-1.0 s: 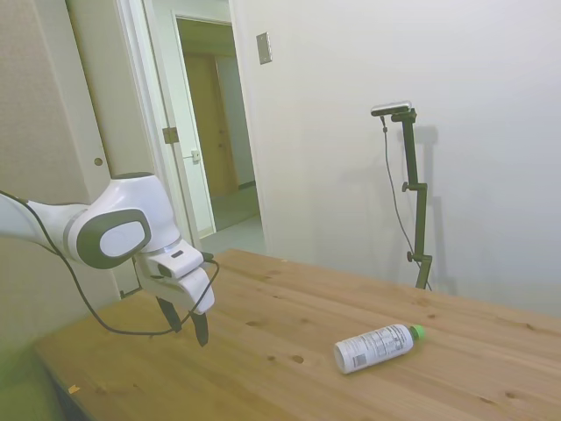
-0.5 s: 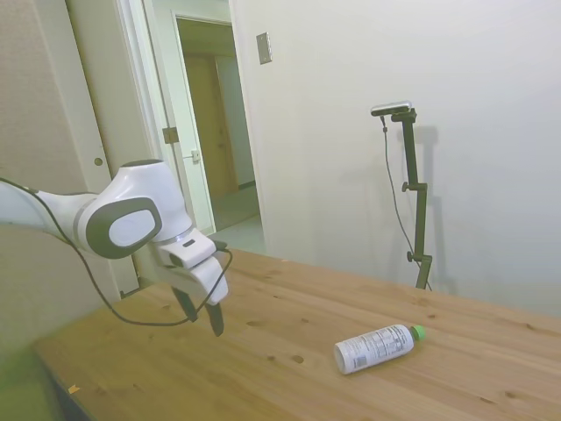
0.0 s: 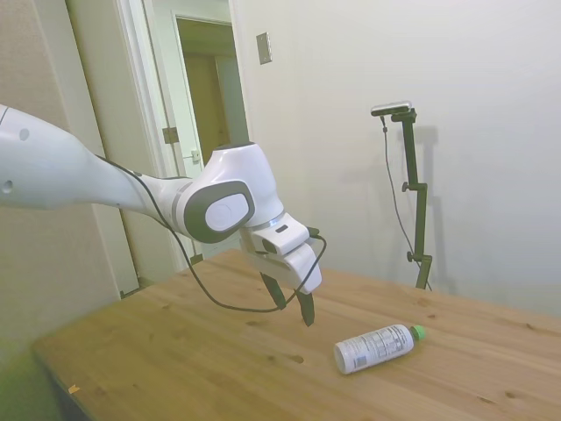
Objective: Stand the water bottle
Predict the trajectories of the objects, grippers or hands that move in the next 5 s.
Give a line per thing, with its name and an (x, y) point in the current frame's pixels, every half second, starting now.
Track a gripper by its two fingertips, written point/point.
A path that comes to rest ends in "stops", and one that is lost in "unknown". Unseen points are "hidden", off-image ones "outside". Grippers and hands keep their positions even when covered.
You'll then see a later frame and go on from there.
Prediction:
white-labelled water bottle with green cap: (378, 347) (378, 347) (378, 347) (378, 347) (378, 347) (378, 347) (377, 348) (367, 339) (355, 327) (341, 307) (329, 290)
robot gripper: (309, 325)/(282, 309) (356, 324)/(327, 307) (406, 322)/(376, 306) (432, 339)/(402, 320) (429, 351)/(400, 332) (428, 353)/(401, 334) (422, 350)/(407, 338) (410, 336)/(397, 325) (394, 316)/(384, 305) (372, 287)/(363, 278) (352, 261)/(345, 253)

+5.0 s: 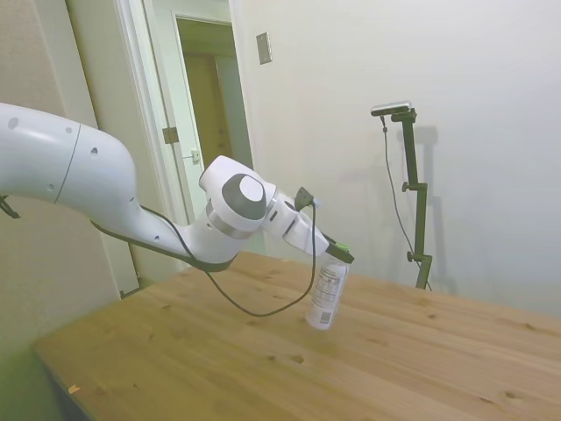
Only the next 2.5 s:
robot gripper: (352, 261)/(345, 253) (355, 259)/(350, 251) (354, 268)/(350, 259) (352, 276)/(344, 264) (337, 275)/(326, 261) (315, 276)/(302, 262)

